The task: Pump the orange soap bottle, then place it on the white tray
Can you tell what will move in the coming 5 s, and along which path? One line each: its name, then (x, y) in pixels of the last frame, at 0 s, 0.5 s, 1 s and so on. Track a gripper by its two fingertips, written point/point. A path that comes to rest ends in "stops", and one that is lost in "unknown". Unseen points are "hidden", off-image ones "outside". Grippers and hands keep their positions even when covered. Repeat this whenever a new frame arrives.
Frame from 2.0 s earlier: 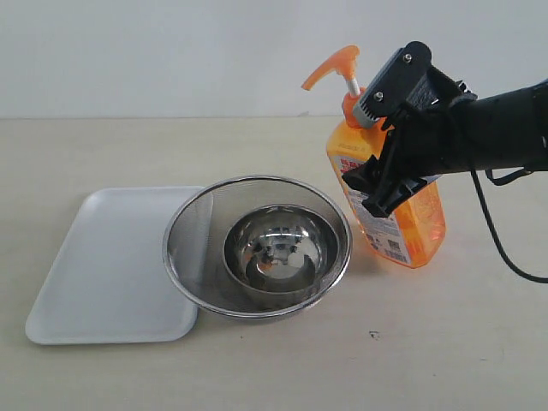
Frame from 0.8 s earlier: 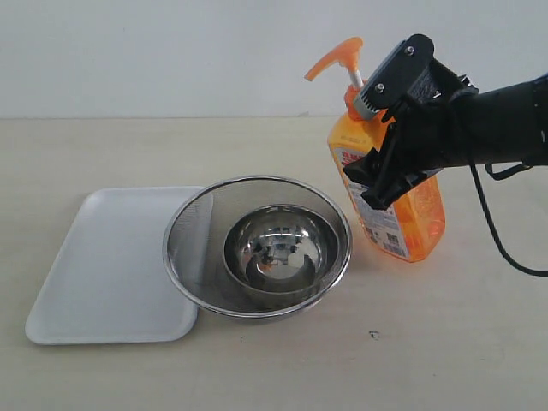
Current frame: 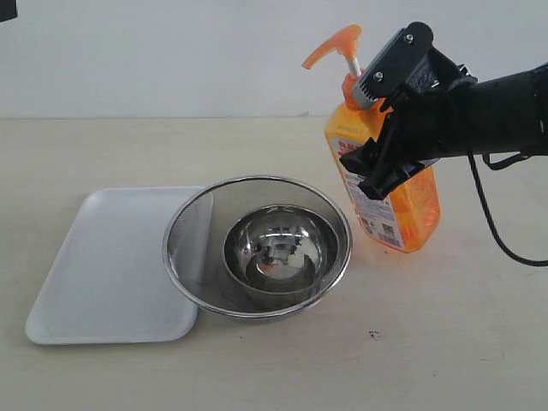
orange soap pump bottle: (378, 161) (371, 151) (368, 157) (366, 163) (364, 167) stops
robot's right gripper: (348, 158)/(382, 116) (341, 148)/(375, 108) (334, 159)/(366, 119) (335, 164)/(367, 125) (335, 164)/(367, 125) (334, 165)/(366, 125) (334, 165)/(366, 125) (334, 165)/(366, 125) (332, 166)/(363, 125) stops

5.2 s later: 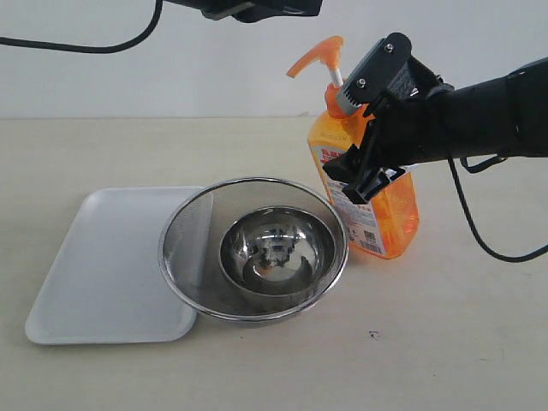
robot's left gripper: outside (319, 15)/(322, 16) (320, 21)/(323, 22) (325, 18)/(328, 19) (328, 30)/(331, 31) (328, 31)/(331, 32) (348, 36)/(351, 37) (348, 40)/(351, 41) (347, 37)/(350, 38) outside outside

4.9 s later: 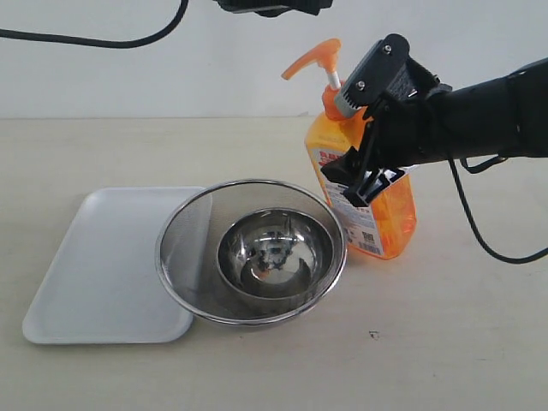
robot's left gripper: outside (323, 8)/(326, 10) (310, 39)/(313, 41) (310, 38)/(313, 40) (312, 46)/(315, 48) (314, 51)/(317, 52) (320, 51)/(323, 53) stops

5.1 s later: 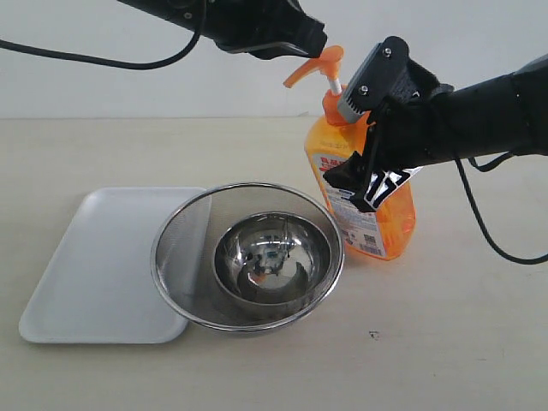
orange soap pump bottle: (357, 173) (357, 173) (348, 176) (357, 171) (366, 169) (373, 168) stops
metal mesh strainer: (247, 257) (247, 257) (241, 267) stops
robot's left gripper: (321, 54)/(324, 55) (321, 49)/(324, 50) outside outside outside outside stops
robot's right gripper: (328, 180)/(354, 136) (328, 180)/(353, 136) (321, 185)/(345, 140) (330, 173)/(360, 132) (338, 163)/(375, 129) (343, 154)/(387, 131) stops

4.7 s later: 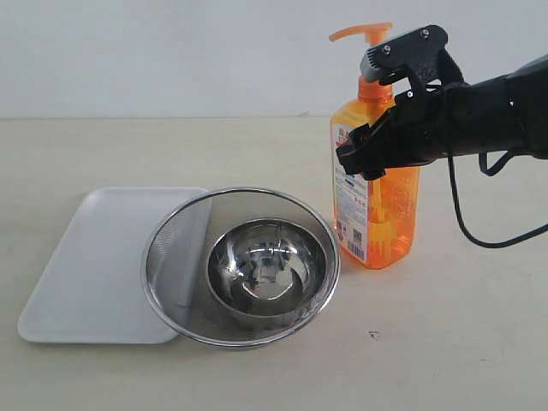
orange soap pump bottle: (374, 168) (374, 168) (374, 168) (373, 168) (373, 168) (373, 168) (372, 168) (371, 169) (371, 168) (373, 165) (378, 146)
robot's right gripper: (343, 153)/(387, 131) (343, 153)/(387, 131) (343, 153)/(387, 131) (342, 154)/(386, 132) (342, 154)/(386, 132) (341, 154)/(386, 132) (341, 155)/(385, 132) (341, 156)/(384, 132) (340, 156)/(384, 132) (342, 151)/(385, 125) (347, 134)/(392, 107)

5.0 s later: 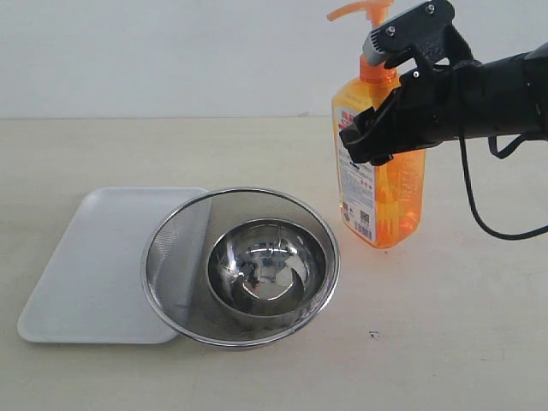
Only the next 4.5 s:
orange soap pump bottle: (378, 146) (373, 134) (368, 113) (359, 82) (330, 62) (276, 55) (228, 49) (196, 53) (152, 59) (101, 79)
robot's right gripper: (347, 134)/(392, 107) (347, 135)/(391, 106) (337, 101)/(382, 73) (325, 64)/(372, 37) (314, 33)/(362, 8) (270, 28)/(319, 2) (180, 4)/outside outside (86, 7)/outside (40, 24)/outside

